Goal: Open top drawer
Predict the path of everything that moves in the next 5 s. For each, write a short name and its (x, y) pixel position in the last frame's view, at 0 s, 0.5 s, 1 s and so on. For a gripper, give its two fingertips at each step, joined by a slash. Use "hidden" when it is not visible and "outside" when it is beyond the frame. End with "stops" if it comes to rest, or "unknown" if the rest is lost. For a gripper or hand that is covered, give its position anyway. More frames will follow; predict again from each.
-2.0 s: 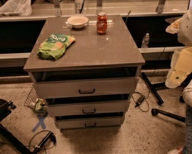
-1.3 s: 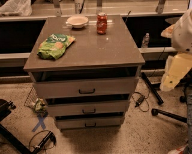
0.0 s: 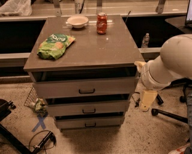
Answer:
robot gripper with yellow fingers: (135, 63)/(144, 109) (131, 67)/(140, 112) (121, 77)/(129, 120) (112, 82)/(121, 123) (108, 83)/(118, 123) (97, 84)/(106, 122) (96, 85)/(105, 122) (92, 86)/(98, 123) (90, 85)/(96, 122) (90, 86)/(95, 120) (91, 88)/(94, 116)

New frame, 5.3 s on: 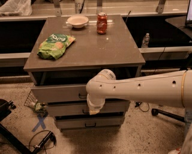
gray drawer with black handle: (86, 88) (86, 90) (86, 92) (86, 92) (86, 92) (86, 92) (86, 92) (86, 92) (86, 90) (86, 88) (86, 88)
robot gripper with yellow fingers: (92, 89)/(93, 112) (92, 92)/(92, 109) (91, 96)/(92, 111) (91, 96)/(92, 112) (91, 97)/(92, 112) (91, 97)/(92, 112) (91, 97)/(92, 112) (91, 97)/(92, 112) (91, 94)/(94, 120) (91, 90)/(96, 128) (91, 88)/(97, 125)

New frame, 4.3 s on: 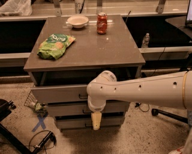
robot gripper with yellow fingers: (92, 91)/(96, 129) (91, 88)/(97, 126) (94, 82)/(101, 120) (100, 74)/(108, 112) (107, 68)/(113, 106) (114, 64)/(120, 102) (121, 73)/(126, 100) (123, 78)/(128, 101) (121, 73)/(127, 105) (121, 69)/(125, 106) (121, 69)/(123, 108)

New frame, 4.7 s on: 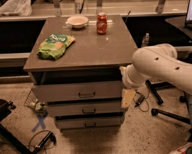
robot gripper with yellow fingers: (120, 68)/(124, 107) (121, 70)/(123, 108) (121, 72)/(122, 109) (119, 74)/(120, 111) (115, 77)/(115, 111) (113, 78)/(111, 104) (112, 79)/(110, 97) (112, 80)/(109, 92) (112, 80)/(109, 92) (112, 81)/(110, 93) (111, 83)/(110, 94)

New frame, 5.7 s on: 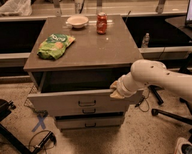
gray drawer with black handle: (86, 91) (86, 93) (86, 95) (86, 96) (86, 97) (86, 97) (86, 97) (86, 97) (86, 97) (86, 97) (86, 99)
robot gripper with yellow fingers: (110, 87)/(111, 96) (113, 91)/(114, 99) (116, 94)/(117, 102) (118, 98)/(120, 105) (122, 101)/(123, 106) (125, 104)/(126, 108) (122, 102)/(124, 105) (117, 95)/(119, 98) (112, 87)/(114, 90) (110, 90)/(111, 93) (109, 97)/(110, 100)

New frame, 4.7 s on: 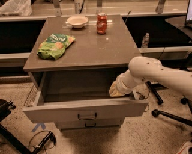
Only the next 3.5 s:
gray drawer with black handle: (86, 97) (86, 100) (85, 103) (86, 106) (86, 108) (86, 112) stops
robot gripper with yellow fingers: (109, 92)/(111, 96) (109, 99)/(110, 102) (110, 104)/(111, 108) (112, 111)/(114, 114) (113, 118)/(115, 122) (114, 124)/(116, 128) (113, 122)/(116, 130) (113, 118)/(116, 130)

